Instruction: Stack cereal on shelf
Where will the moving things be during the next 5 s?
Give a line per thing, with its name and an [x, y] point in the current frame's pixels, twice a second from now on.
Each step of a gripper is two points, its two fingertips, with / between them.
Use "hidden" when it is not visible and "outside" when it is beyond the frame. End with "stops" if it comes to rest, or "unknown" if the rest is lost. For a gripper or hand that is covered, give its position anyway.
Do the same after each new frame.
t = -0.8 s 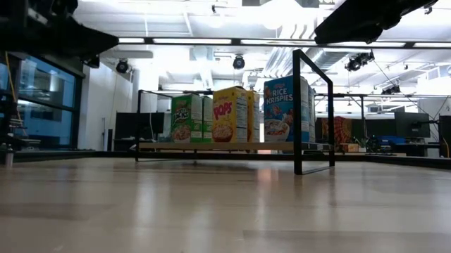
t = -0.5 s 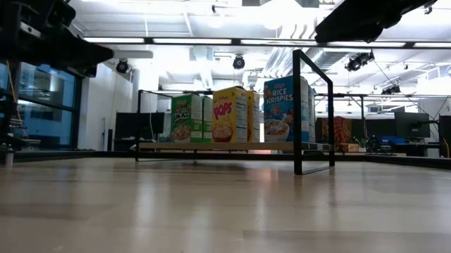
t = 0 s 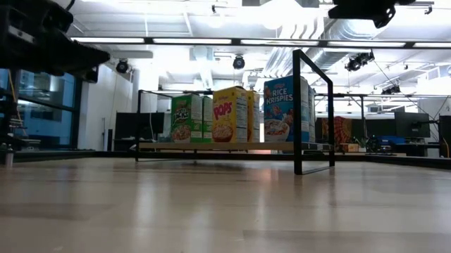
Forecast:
robot's right gripper: [331, 2]/[328, 15] [348, 7]/[343, 17] [350, 46]/[349, 46] [352, 53]/[352, 53] [349, 82]/[349, 82] [348, 80]/[348, 80] [352, 55]/[352, 55] stops

